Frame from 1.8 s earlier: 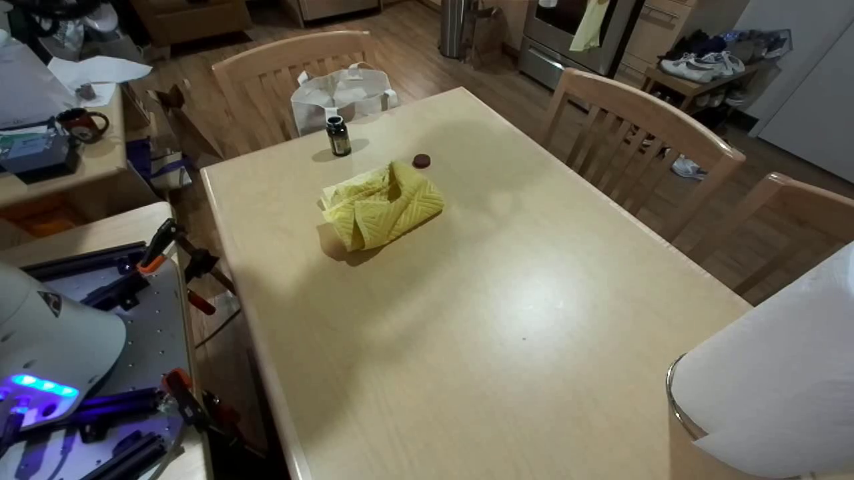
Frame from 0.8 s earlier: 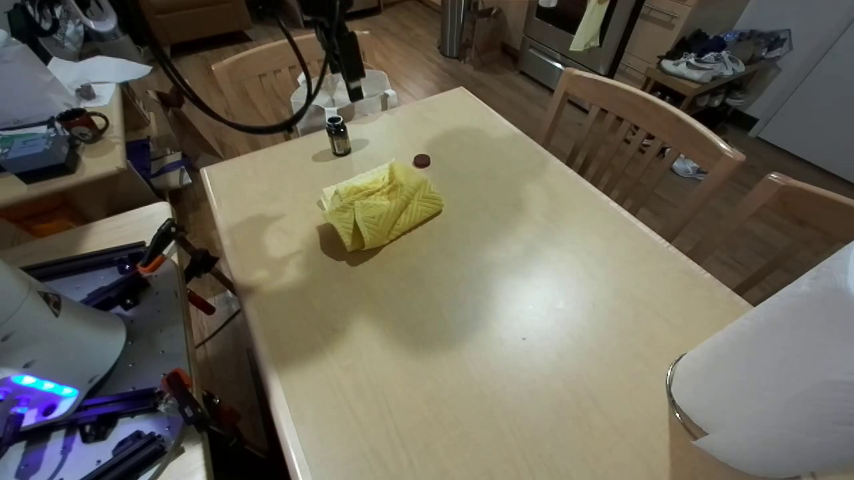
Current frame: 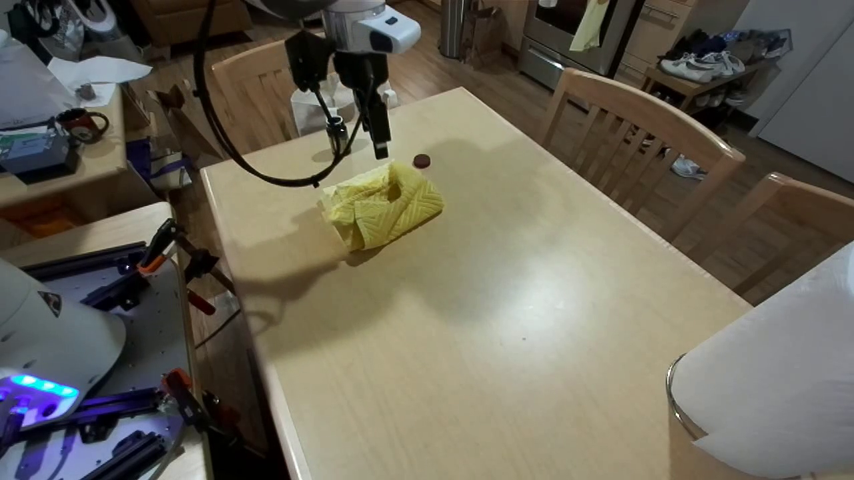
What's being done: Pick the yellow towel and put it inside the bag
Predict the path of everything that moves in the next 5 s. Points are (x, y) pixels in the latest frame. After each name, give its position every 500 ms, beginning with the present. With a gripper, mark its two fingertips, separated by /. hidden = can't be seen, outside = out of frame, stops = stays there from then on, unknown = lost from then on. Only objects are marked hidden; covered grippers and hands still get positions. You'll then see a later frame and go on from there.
yellow towel: (380, 207) (380, 207) (381, 207) (388, 207) (394, 205) (394, 205) (394, 205) (394, 205) (394, 205) (396, 202) (413, 170)
gripper: (381, 156)/(370, 131) (380, 193)/(373, 166) (366, 221)/(362, 193) (369, 218)/(367, 197) (389, 197)/(388, 190) (397, 186)/(397, 186) (401, 181)/(400, 171) (381, 203)/(378, 179) (374, 220)/(369, 196) (375, 211)/(373, 200) (389, 183)/(389, 177)

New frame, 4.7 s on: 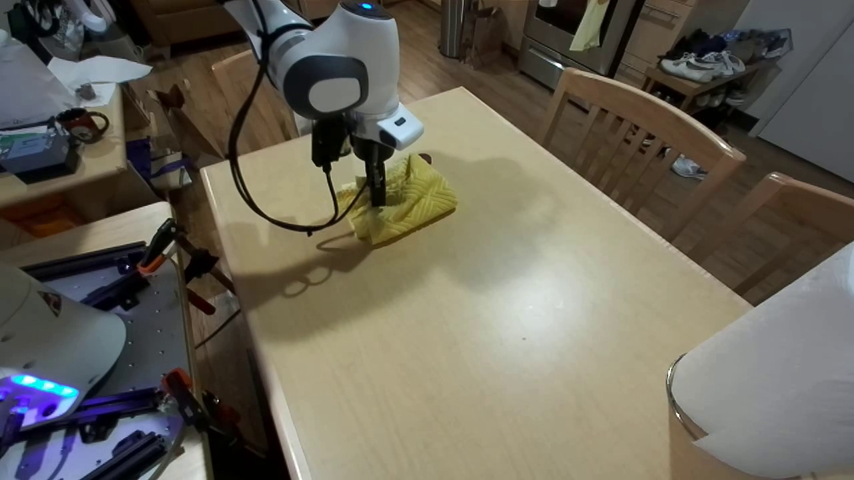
yellow towel: (398, 200) (427, 143) (435, 44) (373, 1) (356, 0) (340, 6) (333, 12) (329, 23) (315, 33) (309, 43) (313, 60)
gripper: (376, 204)/(375, 197) (404, 150)/(403, 144) (414, 48)/(411, 42) outside outside outside (332, 3)/(325, 2) (329, 20)/(322, 20) (320, 22)/(312, 23) (311, 32)/(303, 33) (324, 42)/(317, 44)

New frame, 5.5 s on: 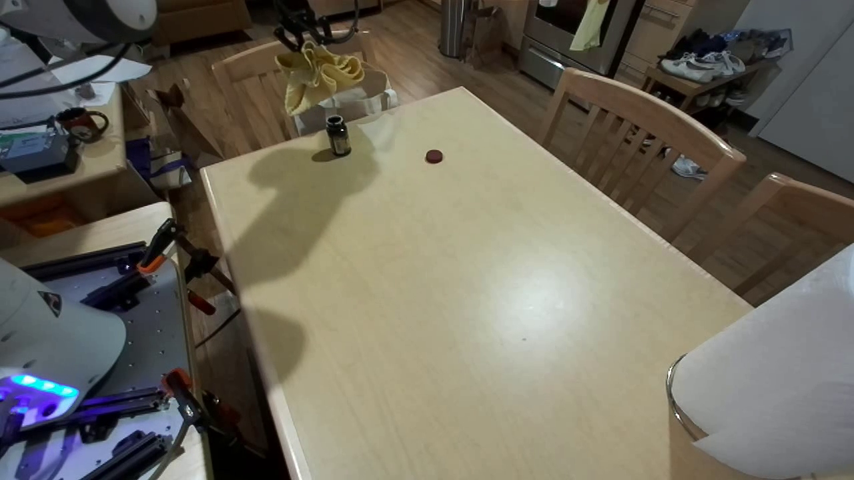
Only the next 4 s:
yellow towel: (318, 76) (321, 70) (324, 64) (331, 61) (340, 61) (349, 61) (353, 81) (350, 93) (345, 104)
gripper: (321, 66)/(315, 68) (330, 57)/(324, 60) (328, 52)/(322, 55) (327, 46)/(322, 50) (336, 43)/(332, 48) (355, 48)/(350, 52) (351, 51)/(343, 57) (353, 39)/(330, 55) (358, 24)/(323, 36)

